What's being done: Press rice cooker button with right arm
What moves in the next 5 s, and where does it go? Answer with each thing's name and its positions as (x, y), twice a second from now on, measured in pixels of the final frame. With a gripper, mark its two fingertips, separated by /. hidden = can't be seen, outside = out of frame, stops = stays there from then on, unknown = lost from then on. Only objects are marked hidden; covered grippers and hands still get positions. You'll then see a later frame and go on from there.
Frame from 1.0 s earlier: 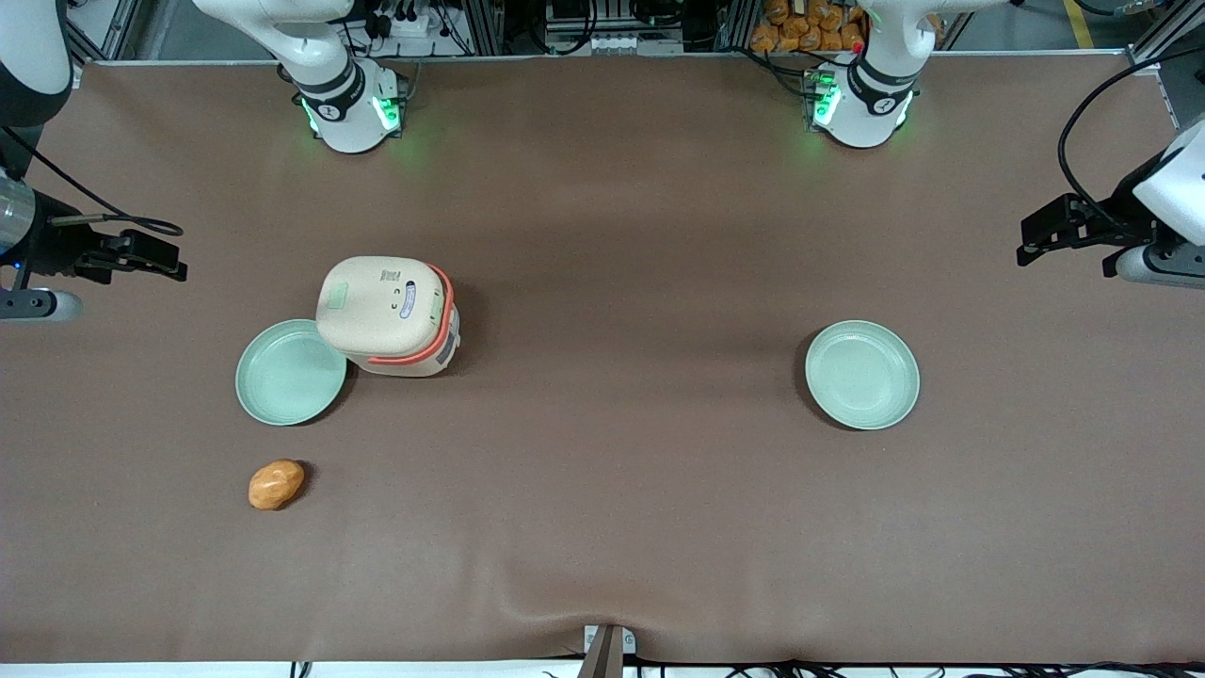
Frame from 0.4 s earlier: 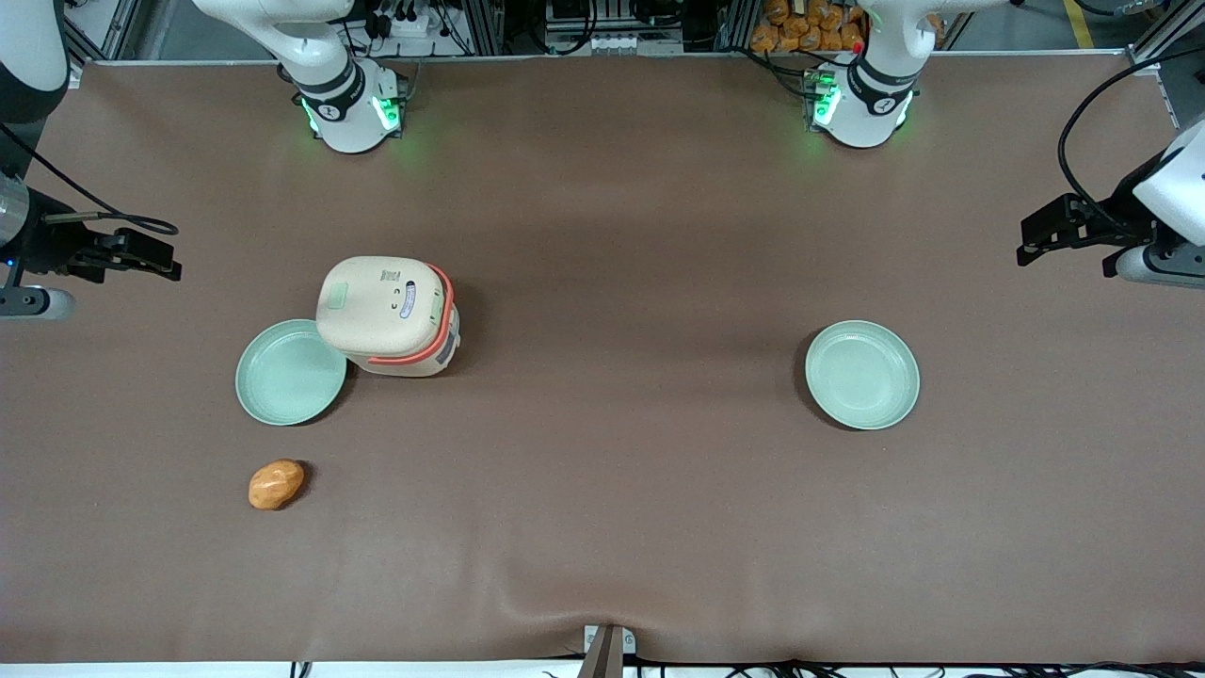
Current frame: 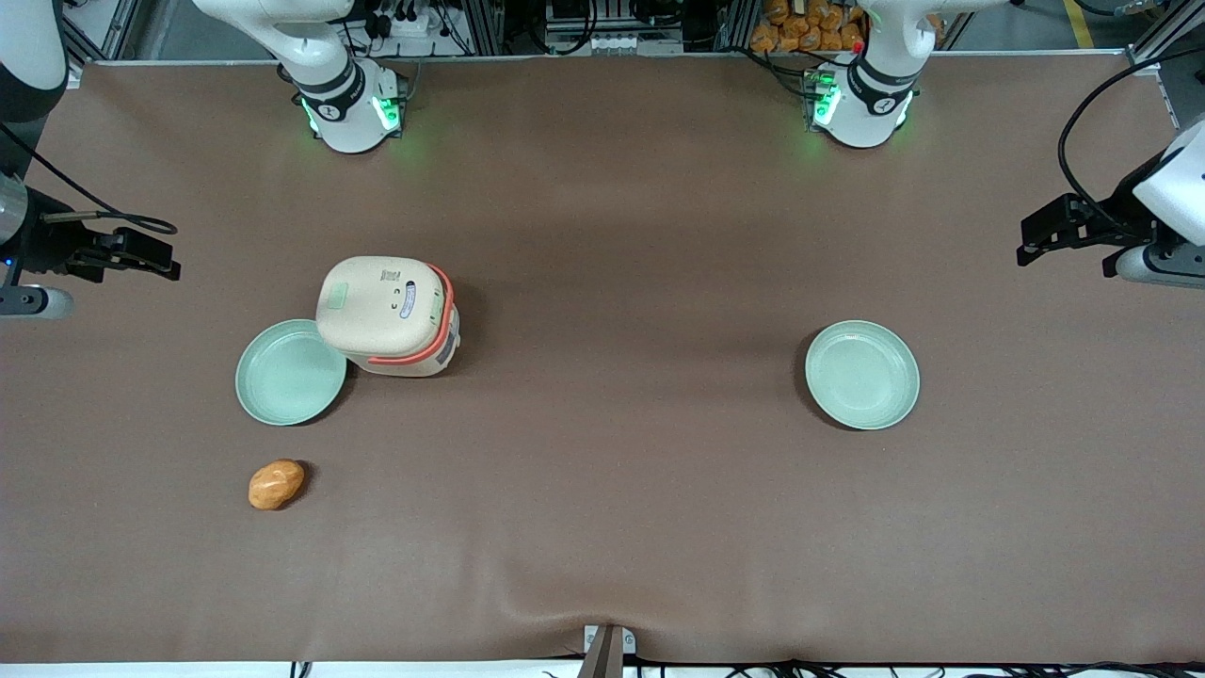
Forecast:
left gripper: (179, 267)/(179, 279) (177, 267)/(177, 279) (181, 267)/(181, 279) (224, 267)/(224, 277) (270, 266)/(270, 276) (311, 269)/(311, 278) (333, 277)/(333, 284) (341, 287)/(341, 294) stops

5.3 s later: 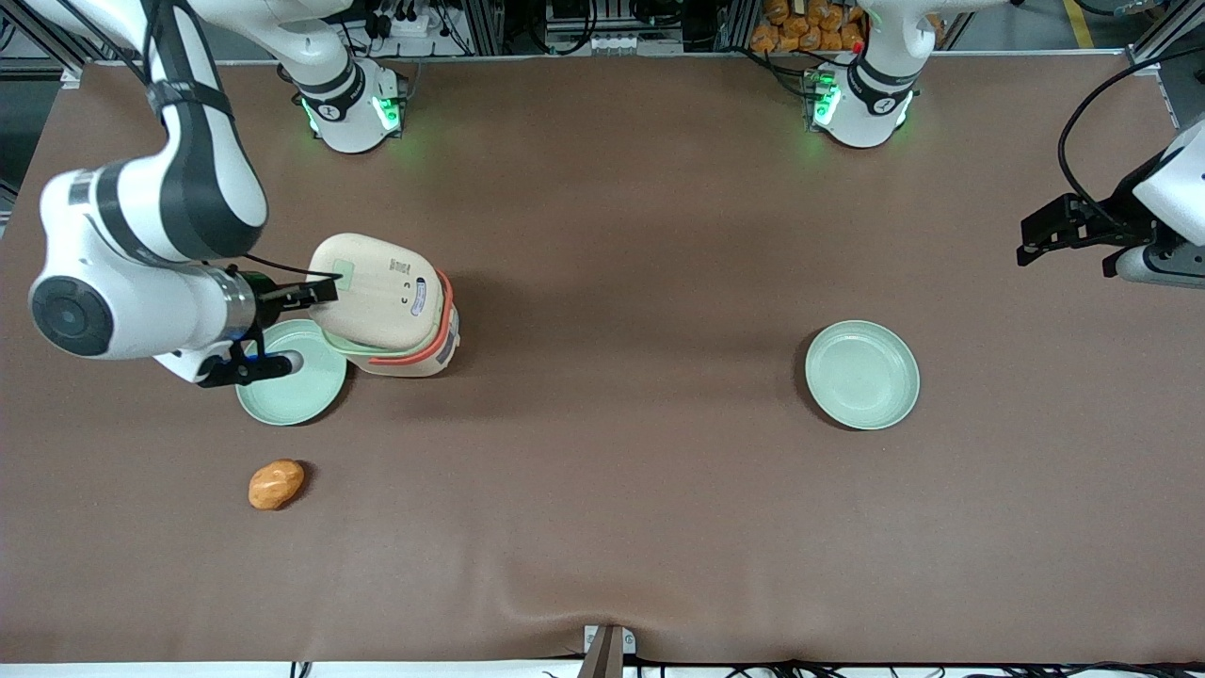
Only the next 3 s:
left gripper: (335, 290)/(335, 299) (298, 273)/(298, 283) (234, 274)/(233, 284) (170, 287)/(167, 298) (134, 262)/(130, 274) (130, 223)/(128, 236) (131, 227)/(128, 239)

